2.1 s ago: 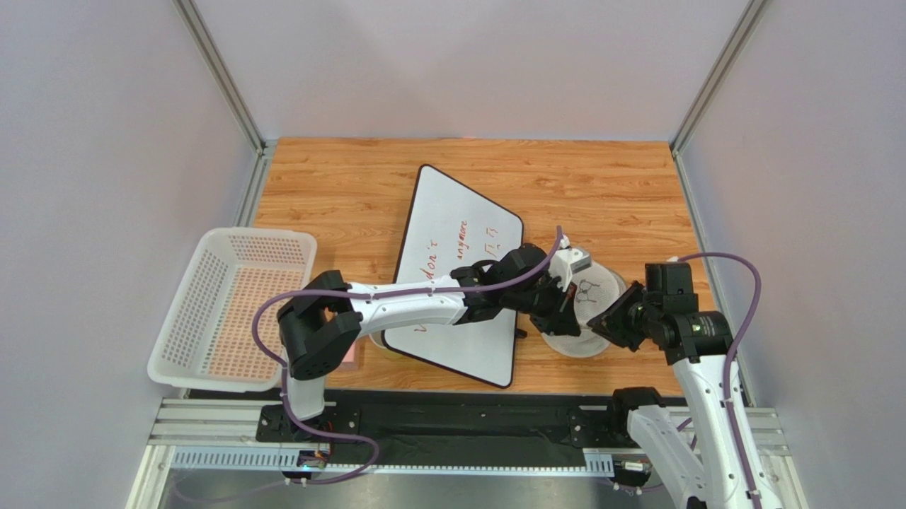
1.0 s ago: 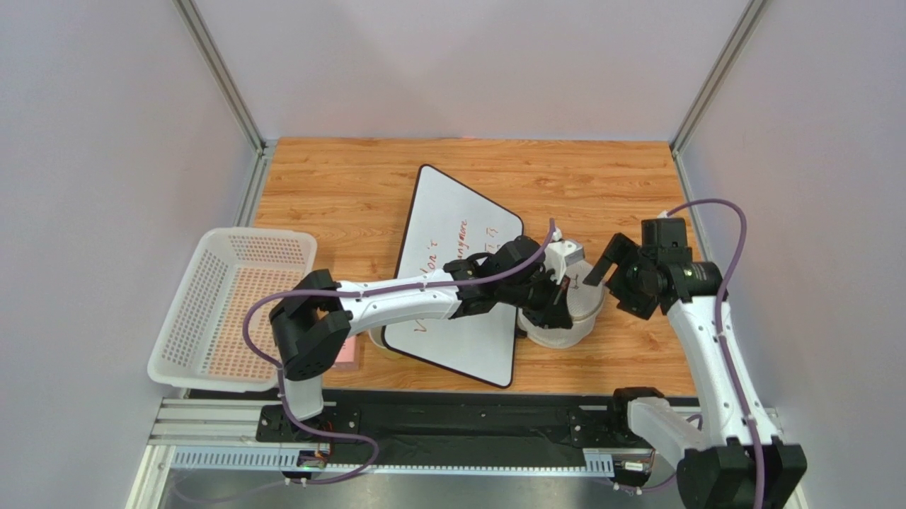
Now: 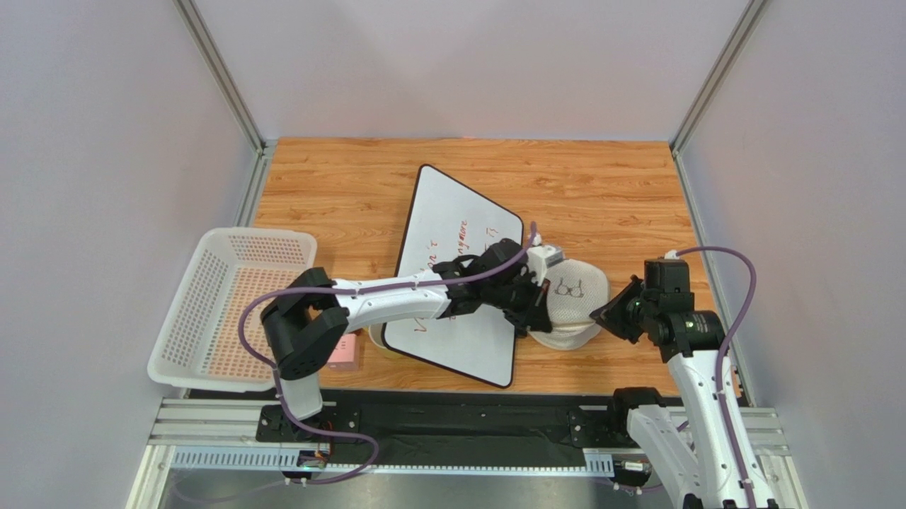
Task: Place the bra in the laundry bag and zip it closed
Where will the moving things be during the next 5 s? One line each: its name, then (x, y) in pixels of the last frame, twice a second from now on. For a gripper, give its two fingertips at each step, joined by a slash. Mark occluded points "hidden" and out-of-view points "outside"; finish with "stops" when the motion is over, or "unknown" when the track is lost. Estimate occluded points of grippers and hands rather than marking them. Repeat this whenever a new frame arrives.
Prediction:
robot's left gripper: (550, 327)/(550, 327) (567, 326)/(567, 326) (582, 323)/(582, 323) (571, 331)/(571, 331) (551, 321)/(551, 321) (567, 320)/(577, 328) (568, 313)/(582, 323) (575, 313)/(575, 313) (557, 303)/(557, 303) (550, 309)/(550, 309) (558, 316)/(558, 316)
robot's right gripper: (596, 317)/(596, 317) (591, 285)/(599, 291) (596, 298)/(622, 318) (596, 323)/(596, 323) (603, 298)/(603, 298) (599, 303)/(599, 303) (598, 302)/(598, 302) (595, 305)/(595, 305) (581, 293)/(581, 293) (584, 271)/(602, 287) (572, 294)/(581, 306)

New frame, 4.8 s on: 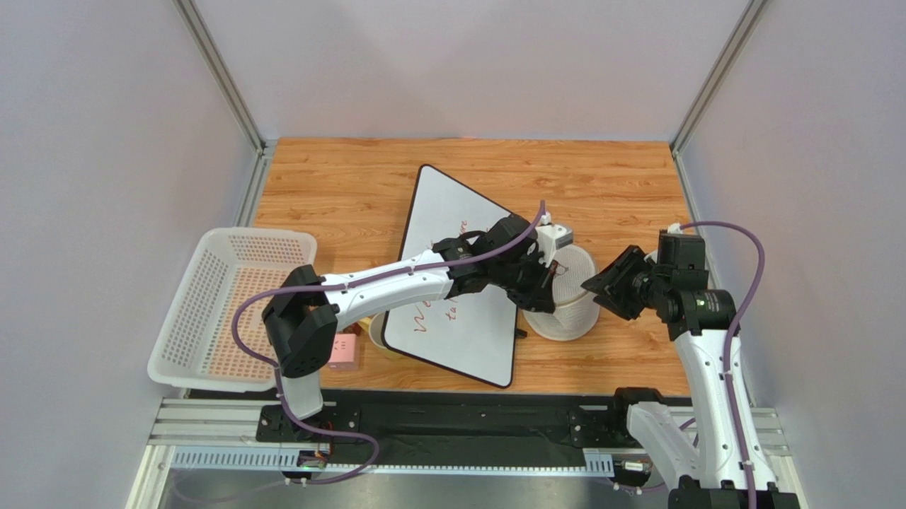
white mesh laundry bag: (562, 294) (561, 301) (563, 304) (563, 305) (563, 305) (562, 306) (575, 326) (574, 331) (574, 335) stops
robot's left gripper: (553, 310)/(553, 310) (558, 316)/(558, 316) (557, 312)/(557, 312) (557, 305)/(570, 320) (513, 315)/(527, 338) (535, 309)/(543, 324) (545, 320)/(545, 320) (551, 329)/(551, 329) stops
robot's right gripper: (583, 285)/(595, 297) (577, 301)/(577, 301) (581, 301)/(581, 301) (577, 304)/(578, 304) (574, 304)/(574, 304) (572, 303)/(572, 303) (576, 302)/(594, 320) (580, 311)/(587, 315) (559, 316)/(567, 319) (567, 321)/(567, 321) (585, 317)/(586, 317)

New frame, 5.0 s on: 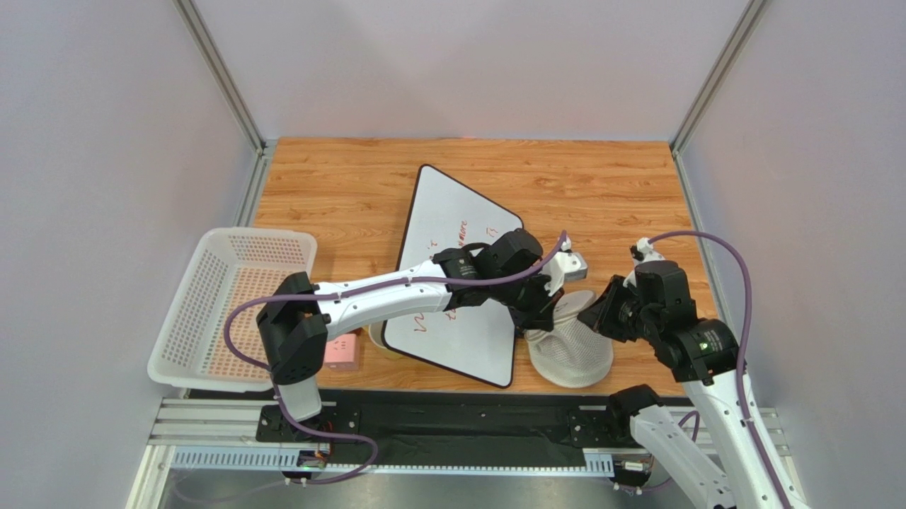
white mesh laundry bag: (571, 339) (564, 344) (559, 347) (561, 332) (564, 324) (565, 325) (565, 325) (570, 320) (575, 314) (569, 319) (569, 319)
robot's left gripper: (551, 328)/(551, 328) (538, 331)/(538, 331) (533, 329)/(533, 329) (541, 320)/(541, 320) (557, 287)/(559, 312) (561, 322)/(561, 333) (563, 320)/(563, 328) (562, 315)/(562, 315) (552, 289)/(561, 316) (545, 299)/(555, 318) (555, 337)/(568, 348)
robot's right gripper: (585, 317)/(585, 317) (570, 314)/(597, 325) (569, 298)/(590, 315) (582, 311)/(582, 312) (587, 301)/(587, 302) (582, 302)/(584, 303) stops

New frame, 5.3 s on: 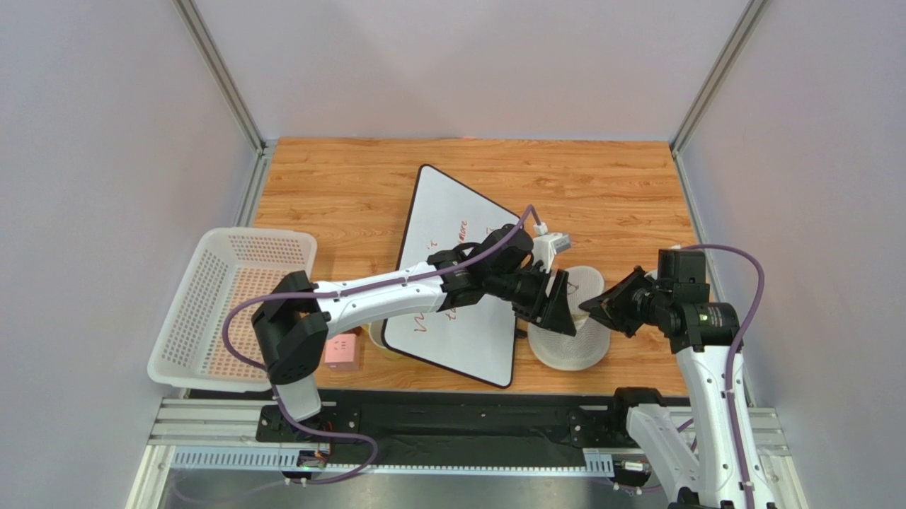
robot's left gripper: (560, 326)/(575, 332) (566, 314)/(575, 316) (571, 313)/(581, 316) (555, 321)/(569, 326) (559, 326)/(575, 331) (569, 319)/(583, 323) (573, 319)/(577, 320) (561, 318)/(561, 318) (532, 323)/(532, 323) (564, 312)/(564, 312) (564, 297)/(564, 297)
robot's right gripper: (583, 307)/(584, 308) (584, 307)/(585, 308) (585, 307)/(585, 308) (585, 307)/(585, 308) (585, 307)/(585, 308) (585, 307)/(586, 308) (586, 307)/(586, 307) (584, 304)/(584, 304) (582, 280)/(588, 287) (593, 298)/(618, 322) (596, 296)/(624, 320)

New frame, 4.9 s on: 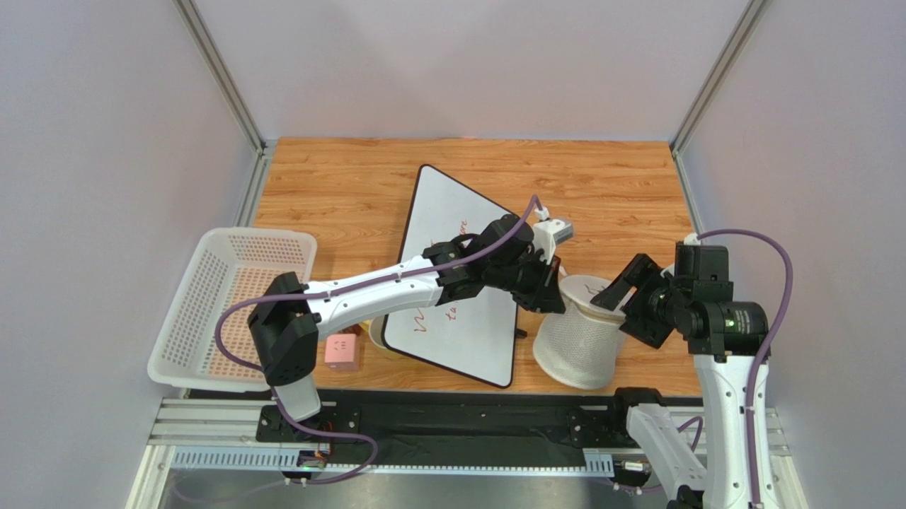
white mesh laundry bag: (580, 332) (557, 290) (556, 305) (566, 314) (565, 305) (557, 296) (557, 295) (558, 297) (557, 301) (554, 295) (557, 285)
robot's left gripper: (564, 308)/(564, 308) (560, 269)/(560, 269) (566, 308)/(566, 308) (559, 319)/(559, 319) (514, 295)/(514, 295) (525, 302)/(525, 302) (550, 314)/(550, 314) (555, 317)/(555, 317) (551, 318)/(551, 318) (520, 313)/(521, 313) (482, 291)/(492, 303)
robot's right gripper: (595, 301)/(622, 325) (597, 282)/(631, 313) (579, 297)/(584, 332) (586, 314)/(586, 318) (584, 315)/(584, 315) (575, 272)/(583, 281) (599, 286)/(637, 313) (571, 298)/(582, 318) (576, 299)/(576, 299) (573, 294)/(573, 294) (574, 236)/(599, 255)

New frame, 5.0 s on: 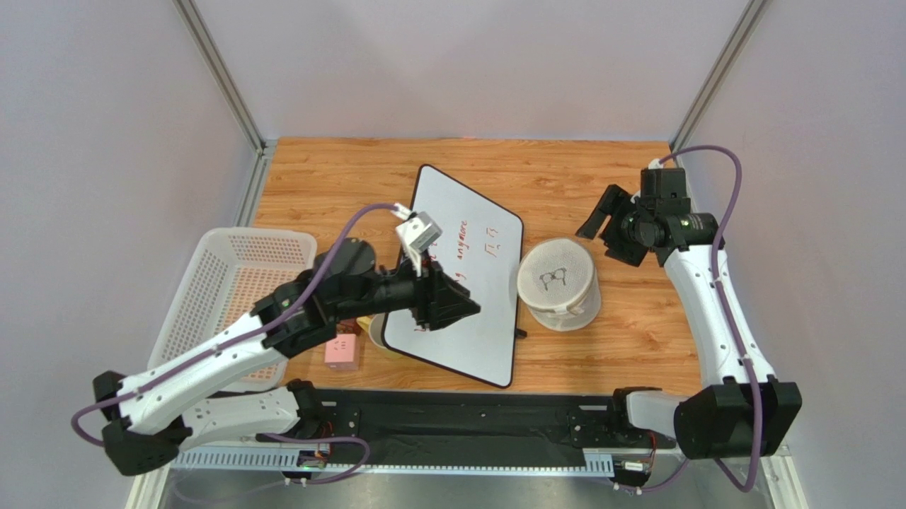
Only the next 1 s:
robot's left gripper: (470, 293)/(480, 306) (378, 315)/(389, 328) (415, 359)/(418, 377)
robot's right gripper: (578, 233)/(606, 251) (532, 270)/(567, 273) (533, 306)/(548, 305)

